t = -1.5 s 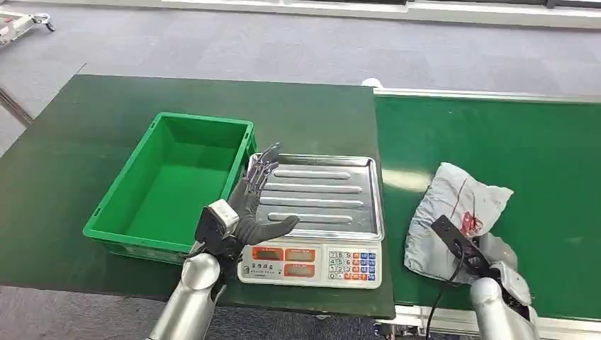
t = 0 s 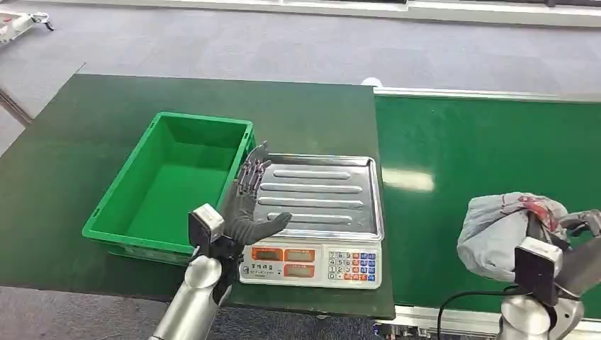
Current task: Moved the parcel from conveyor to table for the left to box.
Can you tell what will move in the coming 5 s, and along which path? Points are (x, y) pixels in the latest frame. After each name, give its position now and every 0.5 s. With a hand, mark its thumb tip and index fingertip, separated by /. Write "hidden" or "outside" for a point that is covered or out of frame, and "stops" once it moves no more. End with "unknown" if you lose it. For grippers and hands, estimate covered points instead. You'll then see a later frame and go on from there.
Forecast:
grey parcel bag with red print: (512, 235) (481, 207) (448, 190) (411, 191) (375, 193) (351, 195) (345, 199) (348, 198) (357, 192) (368, 194) (370, 195)
left robot hand: (289, 216)/(266, 142) (246, 181)/(196, 123) (221, 159)/(155, 109) (223, 155)/(157, 103) (225, 152)/(160, 97) (227, 148)/(162, 92) (227, 144)/(162, 88) (234, 142)/(171, 86) (239, 143)/(177, 88) (246, 146)/(188, 91) (249, 147)/(193, 93)
right robot hand: (532, 213)/(555, 221) (494, 189)/(517, 190) (452, 175)/(475, 171) (407, 177)/(425, 169) (362, 179)/(375, 167) (330, 185)/(341, 167) (318, 198)/(329, 173) (336, 190)/(342, 132) (363, 173)/(368, 122) (381, 175)/(393, 129) (393, 173)/(424, 125)

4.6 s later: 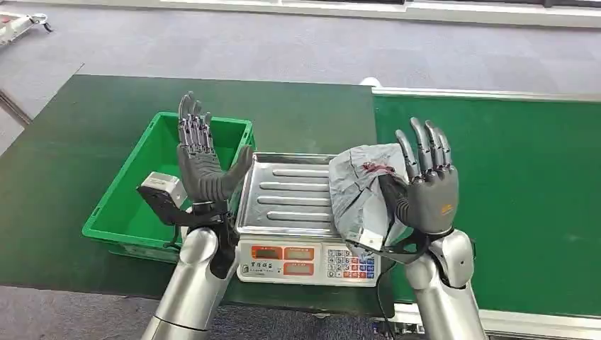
grey parcel bag with red print: (370, 195) (370, 195) (359, 208) (352, 208) (346, 207) (336, 218) (332, 225) stops
long white parcel bag with red logo: hidden hidden hidden hidden hidden (599, 198) (598, 207) (597, 214) (596, 222) (595, 229) (593, 234)
left robot hand: (248, 147)/(191, 92) (250, 147)/(193, 93) (242, 144)/(177, 93) (242, 144)/(177, 94) (242, 144)/(177, 94) (245, 145)/(180, 94) (251, 149)/(190, 95) (259, 157)/(205, 99) (267, 165)/(219, 102) (302, 197)/(276, 129) (346, 237)/(345, 167)
right robot hand: (384, 177)/(398, 131) (395, 172)/(431, 124) (350, 196)/(348, 150) (340, 198)/(337, 149) (327, 195)/(330, 139) (314, 188)/(319, 125) (351, 186)/(368, 130) (419, 186)/(461, 144) (487, 187)/(554, 158) (501, 195)/(567, 174) (480, 208)/(531, 189)

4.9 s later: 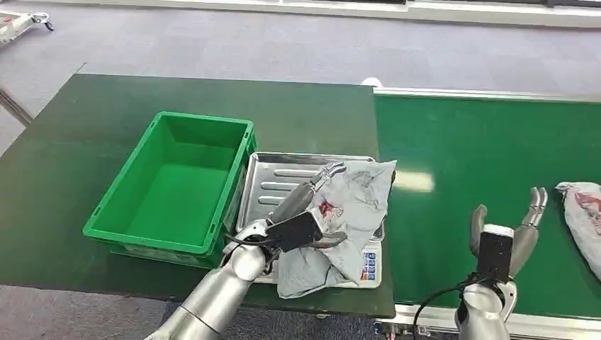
grey parcel bag with red print: (335, 225) (335, 225) (334, 225) (331, 225) (325, 205) (296, 179) (208, 149) (149, 165) (121, 169) (127, 173) (134, 177)
long white parcel bag with red logo: (593, 233) (590, 237) (585, 239) (579, 241) (574, 242) (568, 242) (561, 243) (553, 243) (546, 243) (539, 243) (532, 243)
left robot hand: (345, 236)/(344, 164) (350, 242)/(350, 179) (351, 241)/(348, 180) (340, 225)/(327, 191) (320, 201)/(314, 168) (272, 170)/(260, 142) (181, 163)/(152, 134) (121, 178)/(91, 154) (94, 177)/(59, 156) (105, 173)/(46, 142) (116, 169)/(32, 128)
right robot hand: (483, 207)/(534, 188) (470, 214)/(516, 194) (468, 216)/(514, 197) (467, 214)/(512, 195) (466, 216)/(511, 197) (467, 216)/(514, 197) (469, 219)/(516, 201) (462, 221)/(507, 203) (460, 219)/(505, 201) (458, 218)/(502, 199) (455, 218)/(499, 198)

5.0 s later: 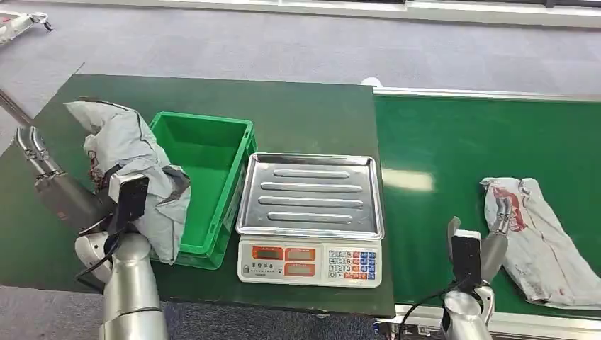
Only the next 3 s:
grey parcel bag with red print: (134, 177) (155, 180) (214, 177) (259, 186) (223, 176) (172, 189) (160, 206)
long white parcel bag with red logo: (532, 243) (525, 243) (518, 242) (510, 241) (502, 240) (493, 239) (484, 238)
left robot hand: (116, 169)/(32, 128) (134, 161)/(50, 116) (204, 151)/(135, 103) (253, 160)/(200, 112) (195, 137)/(117, 84) (70, 131)/(22, 88) (62, 119)/(1, 100)
right robot hand: (455, 218)/(499, 198) (452, 219)/(495, 198) (450, 218)/(493, 196) (449, 219)/(493, 195) (449, 225)/(491, 200) (449, 236)/(492, 211) (450, 243)/(492, 217)

